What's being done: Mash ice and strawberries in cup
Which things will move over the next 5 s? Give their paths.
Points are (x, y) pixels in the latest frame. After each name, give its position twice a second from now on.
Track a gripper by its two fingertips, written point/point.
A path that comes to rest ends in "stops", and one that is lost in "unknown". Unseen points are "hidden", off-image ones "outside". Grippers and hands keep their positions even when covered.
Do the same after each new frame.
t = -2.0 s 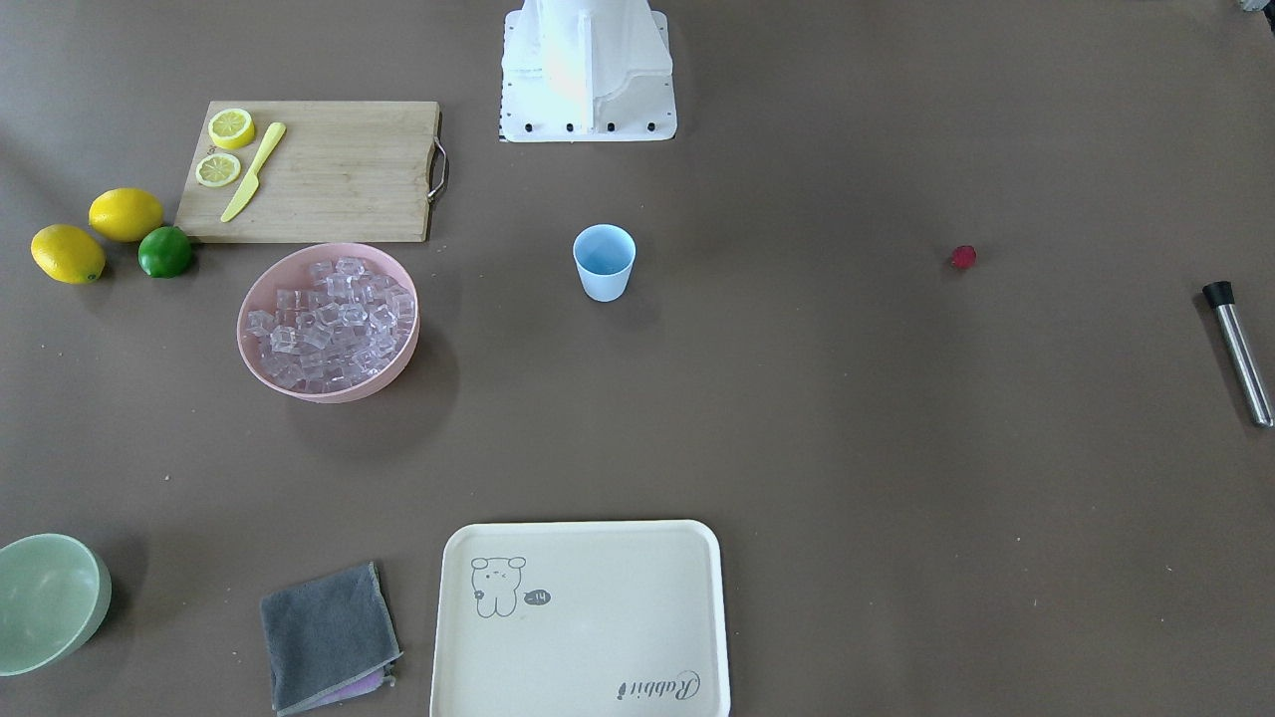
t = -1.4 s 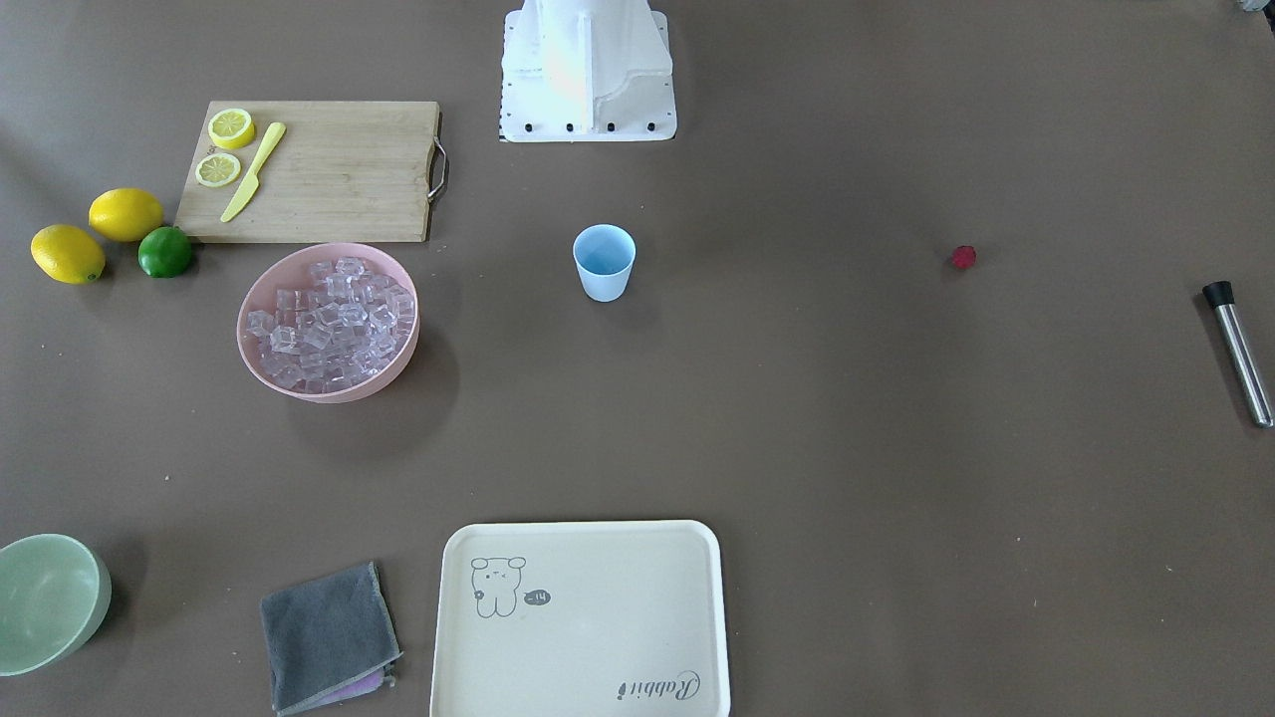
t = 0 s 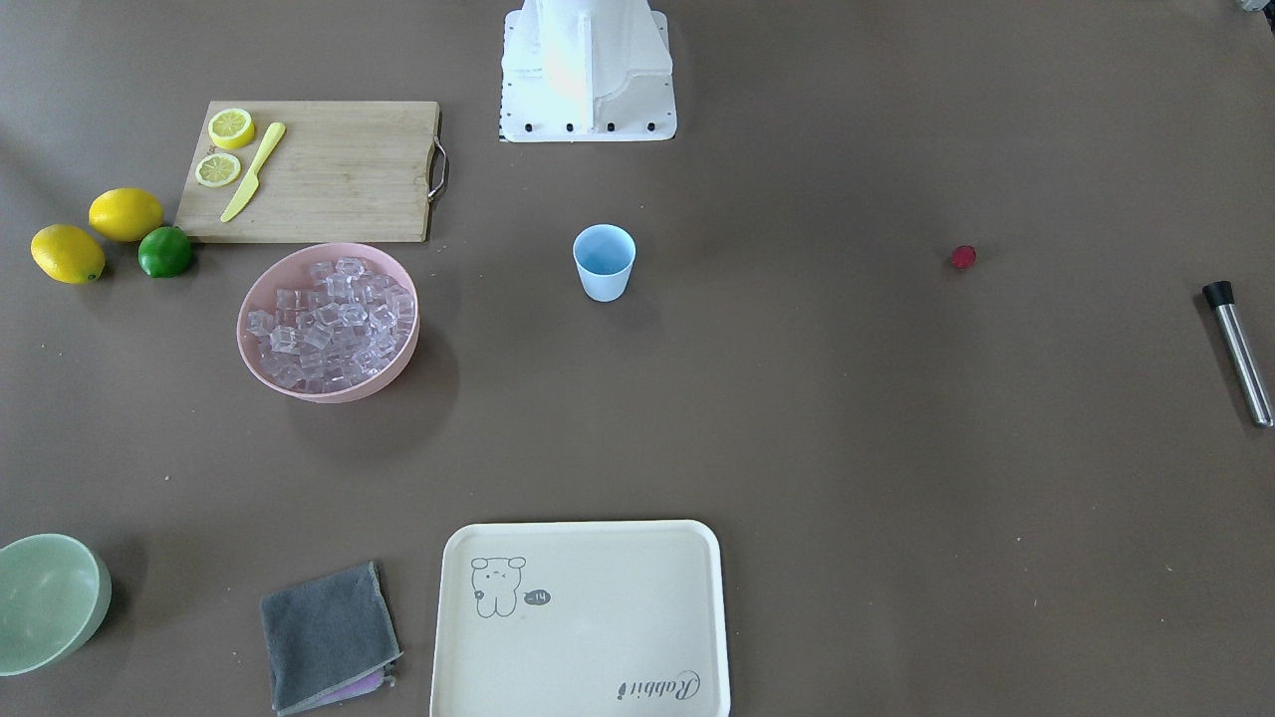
robot's right gripper: outside outside outside outside outside (98, 357)/outside (234, 327)/(144, 341) (327, 304)/(246, 317) (352, 295)/(276, 304) (353, 298)/(288, 303) (365, 298)/(296, 303)

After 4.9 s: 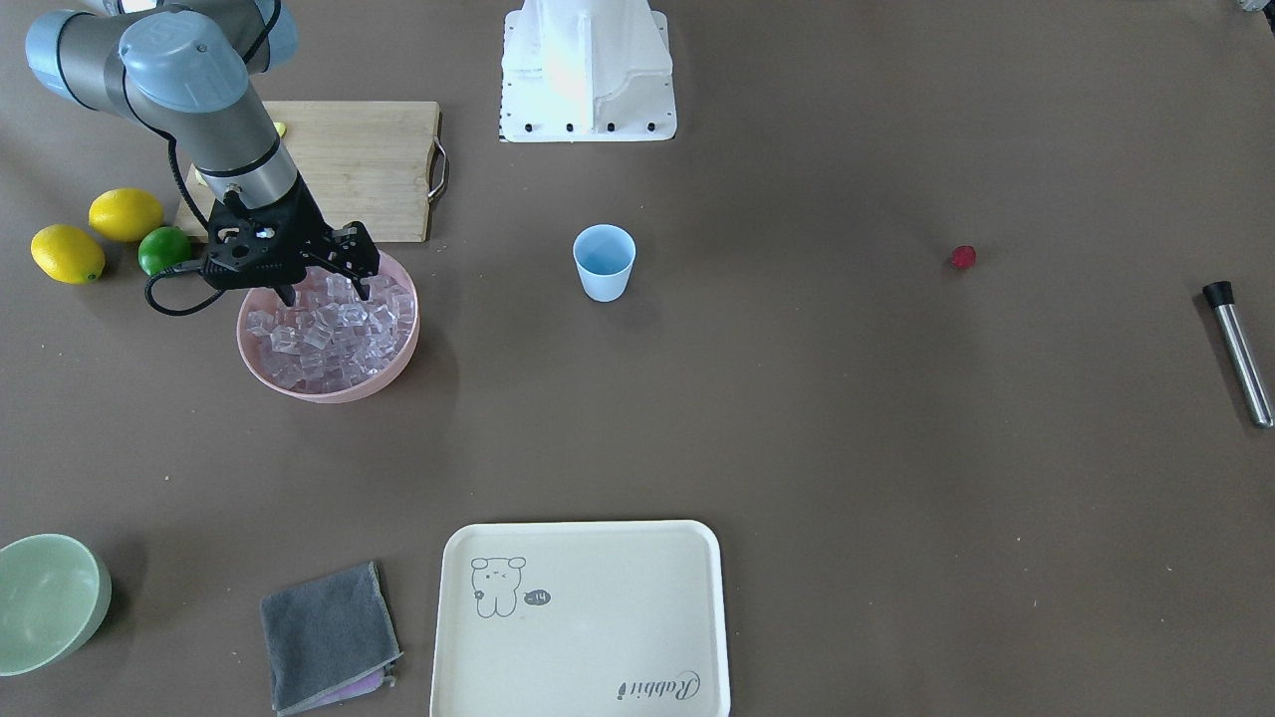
clear ice cube: (329, 317) (329, 317) (329, 317) (328, 317) (327, 317) (328, 314) (330, 312) (334, 304) (338, 293) (412, 276) (488, 259)
clear ice cube: (353, 315) (353, 315) (353, 315) (351, 315) (349, 317) (349, 315) (349, 313) (353, 305) (358, 293) (431, 274) (508, 253)
robot's right gripper: (364, 297)/(297, 303) (364, 301)/(290, 306) (364, 308)/(291, 310) (364, 315)/(292, 312) (362, 321)/(290, 316) (372, 320)/(301, 315) (362, 324)/(323, 321) (368, 309)/(328, 307) (372, 299)/(330, 299) (454, 276)/(410, 282) (543, 251)/(499, 264)

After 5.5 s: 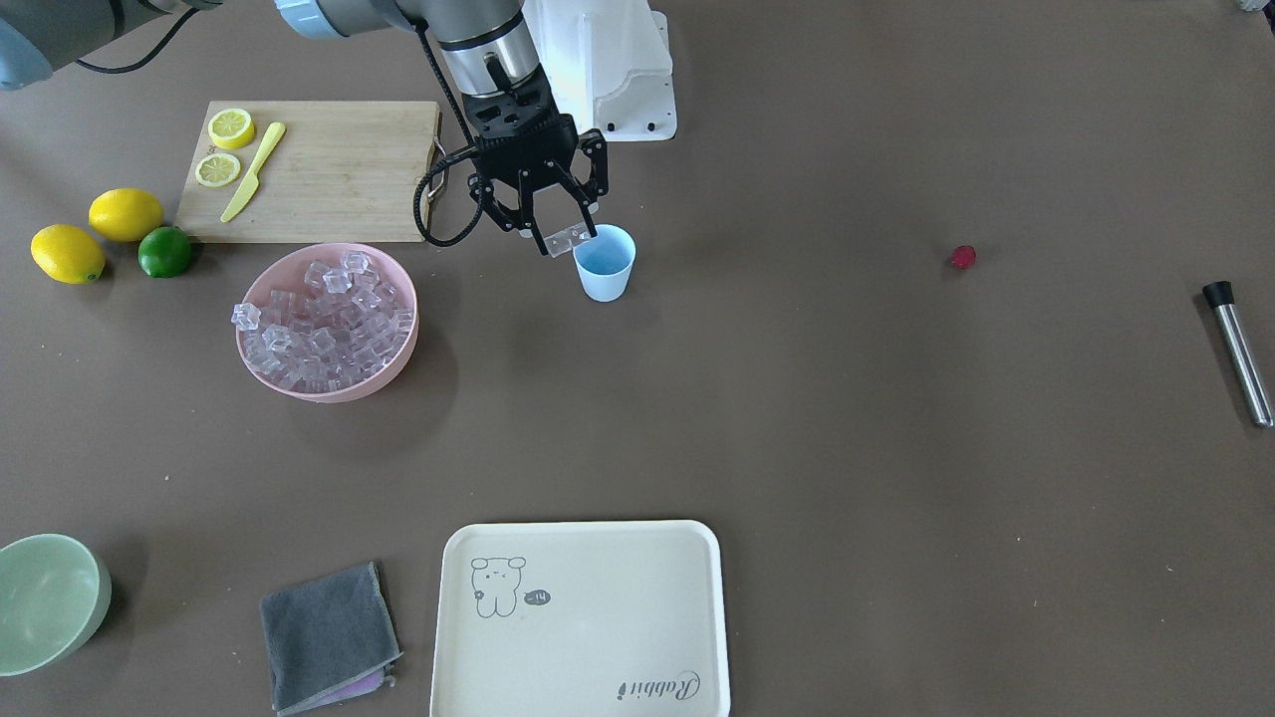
clear ice cube: (558, 243) (568, 239) (577, 240) (585, 240) (593, 241) hidden hidden hidden hidden hidden hidden
clear ice cube: (578, 235) (588, 232) (596, 232) (603, 234) (609, 235) hidden hidden hidden hidden hidden hidden
robot's right gripper: (589, 236)/(547, 252) (600, 232)/(561, 249) (610, 240)/(573, 256) (618, 241)/(582, 258) (622, 235)/(588, 252) (620, 235)/(585, 252) (624, 230)/(581, 251) (627, 221)/(564, 253) (587, 234)/(513, 270) (506, 270)/(423, 302) (368, 305)/(278, 330)

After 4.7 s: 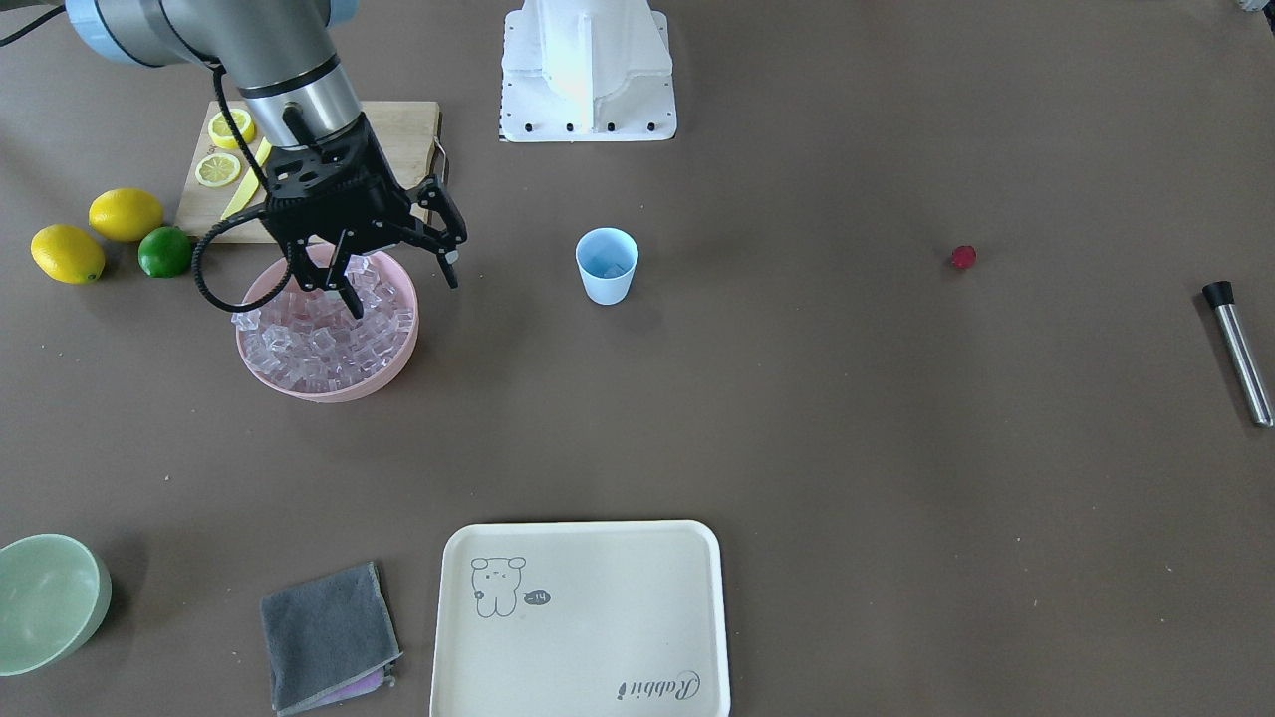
robot's right gripper: (444, 287)/(357, 314) (308, 316)/(216, 339) (227, 325)/(133, 344) (225, 328)/(137, 344) (250, 325)/(165, 341) (258, 323)/(176, 338) (259, 324)/(192, 336) (269, 320)/(213, 330) (270, 317)/(221, 325) (269, 317)/(227, 324) (259, 319)/(245, 321)

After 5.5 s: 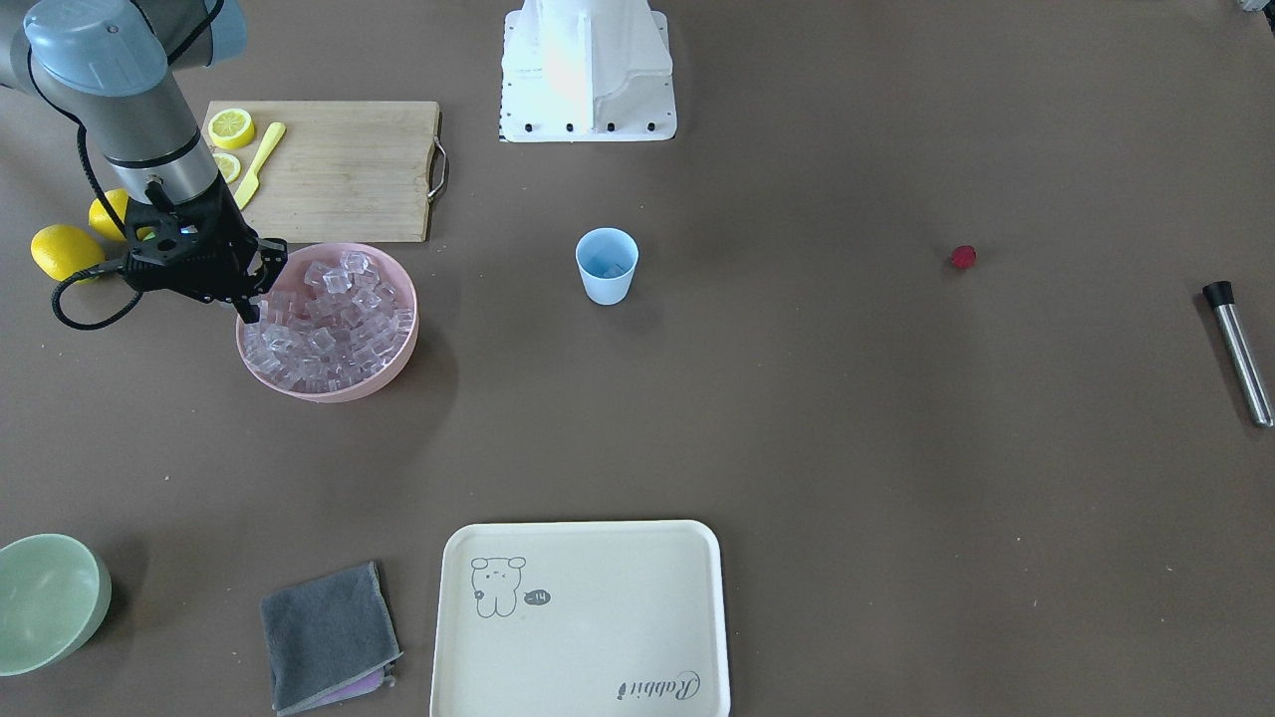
robot's right gripper: (255, 319)/(254, 319) (265, 310)/(246, 314) (315, 302)/(236, 315) (340, 321)/(260, 329) (331, 329)/(249, 334) (328, 330)/(248, 332) (333, 328)/(261, 330) (330, 328)/(270, 330) (322, 334)/(259, 335) (317, 337)/(256, 337) (308, 336)/(277, 335)

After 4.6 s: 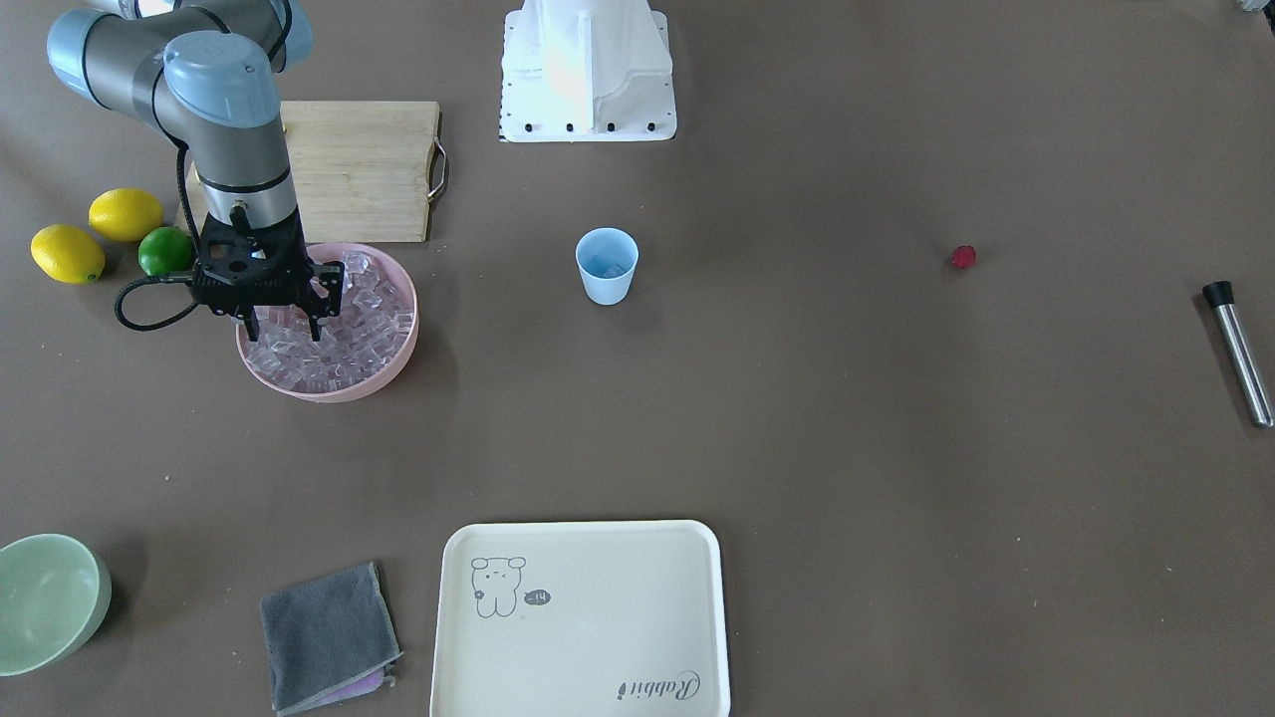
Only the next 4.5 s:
clear ice cube: (277, 339) (288, 340) (314, 331) (352, 314) (391, 296) (441, 281) (496, 267) (548, 254) (566, 248) (583, 250)
robot's right gripper: (315, 338)/(261, 338) (304, 335)/(281, 335) (305, 328)/(285, 328) (324, 305)/(303, 306) (389, 288)/(368, 291) (462, 262)/(440, 267) (511, 252)/(491, 259) (550, 244)/(532, 252) (564, 238)/(548, 247) (581, 244)/(565, 252)

